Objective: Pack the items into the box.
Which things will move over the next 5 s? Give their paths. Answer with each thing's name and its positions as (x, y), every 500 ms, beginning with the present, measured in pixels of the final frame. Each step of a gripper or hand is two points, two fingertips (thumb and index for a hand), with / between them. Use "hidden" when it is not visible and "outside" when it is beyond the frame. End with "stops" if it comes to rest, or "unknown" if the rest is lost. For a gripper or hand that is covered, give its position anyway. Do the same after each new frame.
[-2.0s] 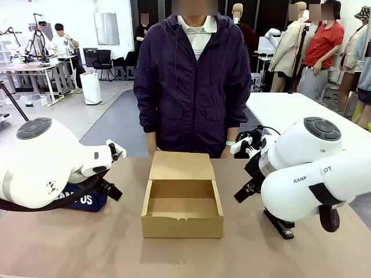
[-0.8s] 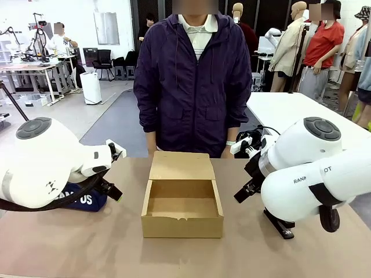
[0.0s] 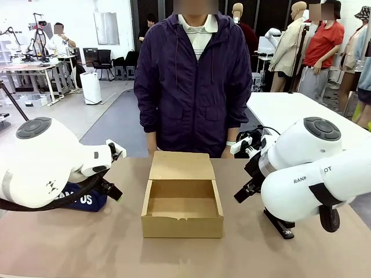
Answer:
hand on the left: (157, 160)/(152, 166) (157, 160)/(152, 166) (156, 160)/(152, 166) (155, 159)/(151, 166) (148, 157)/(144, 165) (140, 158)/(135, 165) (139, 159)/(134, 166) (147, 159)/(142, 166) (152, 159)/(148, 166) (157, 159)/(152, 166) (158, 158)/(154, 165)
hand on the right: (222, 160)/(226, 166) (222, 160)/(226, 166) (221, 153)/(223, 159) (233, 153)/(237, 159) (250, 165)/(262, 174) (248, 165)/(262, 175) (250, 166)/(263, 175) (246, 162)/(256, 172) (239, 161)/(247, 169) (231, 161)/(235, 167) (228, 160)/(232, 167)
robot's left gripper: (119, 199)/(101, 187) (118, 169)/(98, 167) (53, 104)/(42, 125) outside outside stops
robot's right gripper: (255, 186)/(237, 199) (261, 176)/(240, 179) (319, 141)/(307, 120) outside outside/(369, 140) outside/(368, 141) (299, 162)/(277, 153) (303, 167)/(280, 170) (297, 172)/(275, 174) (284, 180)/(265, 183) (279, 177)/(263, 182)

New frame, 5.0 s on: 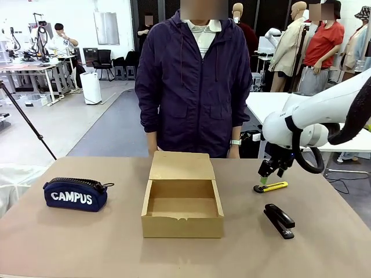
yellow utility knife: (271, 187) (271, 187) (271, 187) (271, 187) (271, 187) (271, 187) (270, 187) (269, 186) (269, 186) (281, 158) (288, 161)
robot's right gripper: (279, 177)/(263, 182) (274, 170)/(275, 182) (269, 166)/(278, 180) (266, 171)/(277, 185) (266, 174)/(279, 187) (267, 177)/(279, 189) (271, 183)/(278, 189) (273, 184)/(277, 187) (273, 184)/(277, 187) (285, 159)/(288, 163) (293, 161)/(296, 165)

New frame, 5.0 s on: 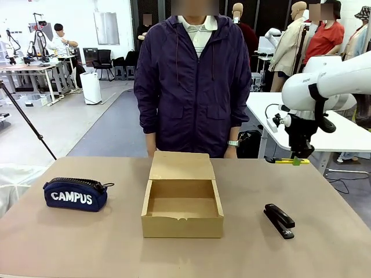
yellow utility knife: (288, 161) (264, 161) (208, 167) (193, 170) (189, 180) (187, 204) (189, 218) stops
hand on the left: (157, 159)/(152, 166) (156, 159)/(151, 166) (156, 160)/(152, 167) (157, 160)/(153, 167) (158, 159)/(154, 166) (160, 156)/(157, 165) (162, 154)/(159, 164) (167, 153)/(163, 164) stops
hand on the right: (224, 160)/(228, 166) (224, 160)/(228, 166) (224, 160)/(228, 167) (225, 160)/(229, 167) (225, 161)/(229, 167) (226, 161)/(231, 167) (229, 161)/(233, 167) (231, 161)/(235, 167) (232, 161)/(236, 167) (232, 160)/(236, 167) (235, 161)/(240, 169)
robot's right gripper: (293, 161)/(296, 165) (268, 160)/(270, 163) (214, 163)/(214, 168) (194, 172)/(195, 176) (194, 181)/(195, 186) (193, 199)/(194, 204) (191, 191)/(193, 203) (203, 182)/(200, 192) (289, 167)/(286, 164) (345, 189)/(337, 173) (341, 185)/(333, 166)

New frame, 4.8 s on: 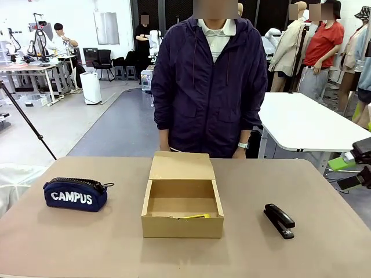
hand on the left: (171, 152)/(167, 161) (163, 154)/(158, 163) (154, 157)/(150, 165) (146, 159)/(141, 167) (141, 161)/(136, 168) (140, 161)/(135, 168) (148, 160)/(144, 167) (155, 160)/(151, 167) (158, 158)/(153, 166) stops
hand on the right: (232, 160)/(237, 167) (239, 163)/(244, 172) (245, 167)/(252, 177) (249, 173)/(260, 184) (252, 179)/(266, 191) (252, 178)/(265, 190) (244, 173)/(250, 184) (225, 154)/(227, 160) (225, 156)/(228, 161) (228, 161)/(232, 167) (228, 161)/(232, 167)
robot's right gripper: (339, 186)/(330, 166) (343, 185)/(335, 166) (343, 185)/(335, 166) (343, 185)/(335, 166) (342, 187)/(333, 169) (314, 196)/(286, 200) (320, 194)/(290, 201) (299, 195)/(273, 203) (291, 220)/(268, 228) (296, 226)/(272, 234) (293, 225)/(270, 230)

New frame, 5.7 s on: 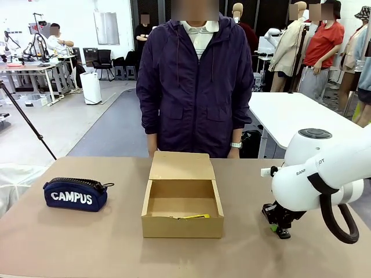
yellow utility knife: (189, 218) (189, 218) (189, 218) (189, 218) (189, 218) (189, 218) (189, 218) (189, 218) (189, 218) (186, 215) (183, 211)
black stapler: (277, 221) (275, 216) (304, 190) (313, 188) (274, 183) (205, 187) (170, 190) (177, 191) (180, 210) (179, 216) (179, 222)
robot's right gripper: (283, 227)/(273, 229) (282, 223)/(273, 224) (317, 194)/(305, 196) (330, 197)/(317, 199) (283, 185)/(275, 190) (187, 181)/(186, 189) (176, 191)/(178, 199) (183, 192)/(184, 200) (186, 211)/(186, 219) (186, 209)/(185, 221) (190, 199)/(187, 219)

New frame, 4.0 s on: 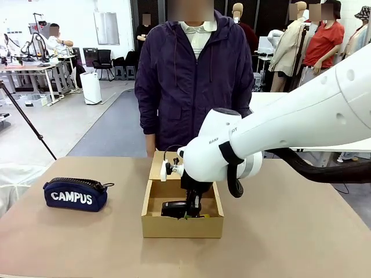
yellow utility knife: (189, 218) (186, 215) (183, 211) stops
black stapler: (180, 210) (179, 216) (179, 222) stops
hand on the left: (155, 160)/(151, 167) (156, 160)/(152, 167) (157, 159)/(152, 166) (156, 160)/(151, 167) (154, 160)/(150, 167) (151, 158)/(147, 166) (148, 158)/(144, 166) (151, 88)/(160, 91) (173, 148)/(162, 156) (173, 147)/(164, 153) (173, 146)/(166, 149)
hand on the right: (225, 162)/(229, 168) (225, 162)/(230, 168) (226, 162)/(230, 168) (225, 162)/(229, 168) (223, 162)/(227, 169) (221, 162)/(225, 169) (220, 159)/(224, 166) (219, 85)/(213, 89) (186, 144)/(197, 151) (184, 144)/(192, 149) (181, 143)/(188, 147)
robot's left gripper: outside outside outside outside outside outside outside outside outside outside (28, 123)/(23, 150)
robot's right gripper: (186, 211)/(186, 219) (186, 209)/(185, 221) (190, 199)/(187, 219) (198, 175)/(195, 195) (278, 165)/(274, 177) (342, 178)/(339, 163) (323, 172)/(321, 150) (329, 174)/(327, 152) (329, 174)/(327, 152) (329, 174)/(327, 152) (310, 175)/(305, 154)

